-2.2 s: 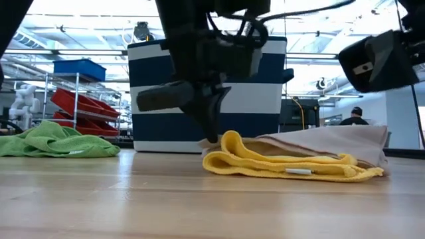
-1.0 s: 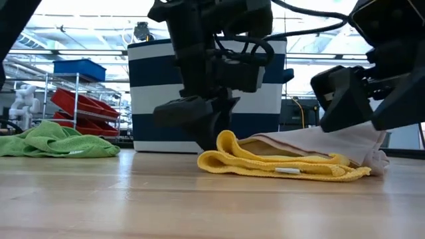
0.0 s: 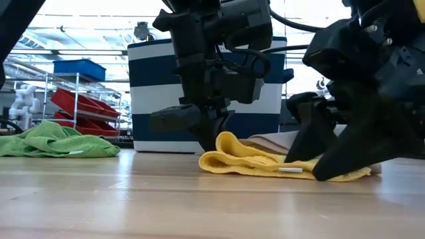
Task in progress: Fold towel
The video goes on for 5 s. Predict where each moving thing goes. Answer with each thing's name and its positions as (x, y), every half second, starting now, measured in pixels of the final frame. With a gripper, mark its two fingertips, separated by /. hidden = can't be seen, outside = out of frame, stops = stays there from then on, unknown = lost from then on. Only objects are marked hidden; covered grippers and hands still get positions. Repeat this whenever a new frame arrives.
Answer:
yellow towel: (279, 163) (343, 169) (381, 172) (380, 170) (379, 168) (360, 166) (329, 165) (299, 163) stops
beige cloth: (305, 149) (291, 142) (282, 136) (282, 133) (282, 130) (277, 129) (269, 129) (260, 129) (266, 121) (271, 114) (280, 107)
robot's left gripper: (214, 168)/(213, 168) (210, 148)/(209, 148) (222, 136)/(222, 136) (225, 135)/(225, 135) (234, 123)/(234, 123) (232, 98)/(232, 98) (231, 95)/(231, 95) (231, 98)/(231, 98) (232, 101)/(232, 101) (232, 102)/(232, 102) (230, 77)/(229, 77)
robot's right gripper: (316, 178)/(289, 167) outside/(421, 211) outside outside outside (395, 182)/(386, 179) (388, 143)/(363, 142) (314, 115)/(299, 112) (286, 156)/(278, 149) (272, 142)/(272, 142) (301, 81)/(301, 81)

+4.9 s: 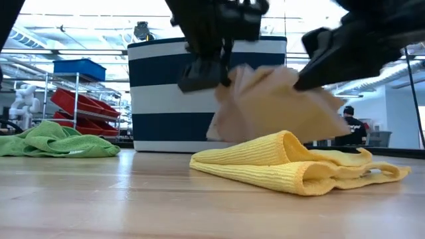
yellow towel: (297, 165) (297, 165) (307, 169) (305, 173) (305, 173) (305, 173) (305, 173) (305, 173) (307, 172) (323, 167) (339, 161)
beige cloth: (276, 108) (307, 101) (323, 116) (329, 155) (329, 155) (329, 155) (329, 155) (329, 155) (330, 155) (342, 153) (354, 151)
robot's left gripper: (229, 84)/(229, 84) (225, 89)/(225, 89) (212, 133)/(211, 134) (220, 133)/(209, 143) (231, 80)/(216, 87) outside outside outside (232, 96)/(229, 92) (252, 164)/(255, 172) (295, 157)/(301, 163)
robot's right gripper: (294, 86)/(294, 86) (359, 71)/(359, 71) (413, 68)/(411, 68) outside/(406, 81) outside/(420, 11) outside outside outside stops

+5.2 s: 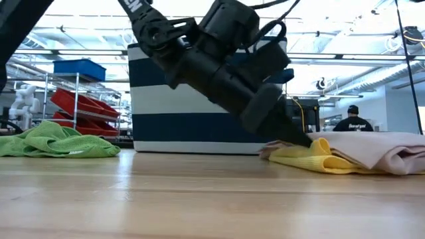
yellow towel: (344, 159) (344, 159) (344, 159) (344, 159) (345, 159) (350, 160) (367, 159) (375, 158) stops
beige cloth: (359, 150) (359, 150) (359, 150) (359, 150) (359, 151) (364, 152) (374, 151) (379, 150) stops
robot's left gripper: (306, 142)/(312, 147) (314, 33)/(316, 31) outside outside outside outside outside outside outside (100, 58)/(88, 58) (65, 134)/(53, 142)
robot's right gripper: outside outside outside (365, 59)/(345, 65) (338, 115)/(323, 117) (352, 170)/(338, 170) (375, 160)/(360, 161) (383, 153)/(370, 154) (375, 131)/(363, 134) outside outside

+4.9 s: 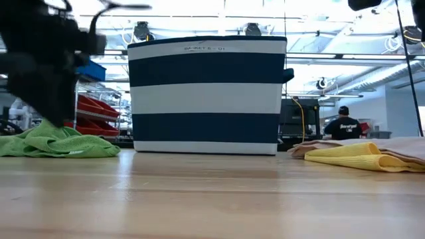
green towel: (52, 143) (52, 143) (52, 143) (54, 143) (69, 140) (126, 126) (172, 116) (176, 116) (179, 116) (183, 118) (186, 128)
robot's left gripper: (70, 122)/(58, 129) (75, 141)/(65, 149) (99, 143)/(94, 149) (103, 157)/(100, 160) (116, 146)/(116, 146) (184, 75)/(184, 75) (206, 53)/(206, 53) (211, 58)/(211, 58) (215, 54)/(215, 54) (220, 52)/(220, 52) (212, 61)/(212, 60)
robot's right gripper: outside outside outside outside outside (349, 16)/(324, 30) (282, 43)/(262, 55) (245, 27)/(237, 40) (230, 51)/(228, 62) (221, 51)/(221, 61) (236, 89)/(236, 89)

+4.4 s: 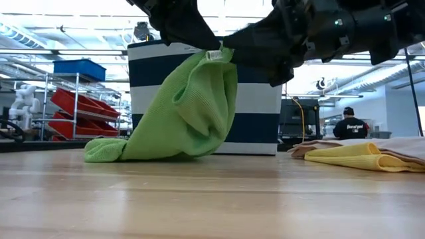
green towel: (182, 116) (186, 126) (203, 133) (239, 136) (272, 136) (274, 146) (275, 150) (275, 150) (277, 148) (269, 135) (222, 80)
robot's left gripper: (220, 50)/(220, 50) (217, 60)/(217, 60) (180, 67)/(176, 64) (167, 90)/(162, 87) (193, 71)/(181, 63) (241, 63)/(227, 53) (269, 106)/(244, 102) (286, 150)/(264, 162) (294, 188)/(287, 210) (296, 131)/(295, 131) outside
robot's right gripper: (222, 45)/(222, 57) (230, 79)/(230, 80) (281, 115)/(281, 115) (320, 33)/(320, 33) (302, 9)/(302, 9) (308, 39)/(308, 39) (308, 40)/(308, 40) (297, 26)/(297, 26) (297, 26)/(297, 26) (311, 25)/(311, 25) outside

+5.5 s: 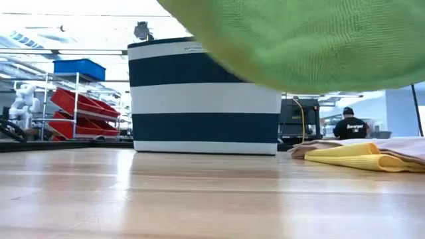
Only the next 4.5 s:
green towel: (305, 7) (239, 56) (249, 43) (252, 133) (243, 131) (246, 138) (253, 143) (262, 133) (261, 136) (262, 150)
robot's left gripper: outside outside outside outside (228, 5)/(228, 5) (225, 50)/(225, 50) (197, 99)/(197, 99) (184, 86)/(184, 86) (146, 78)/(146, 78) (142, 124)/(137, 123)
robot's right gripper: outside outside outside outside outside (301, 56)/(301, 56) (345, 46)/(345, 46) outside outside (411, 88)/(398, 91)

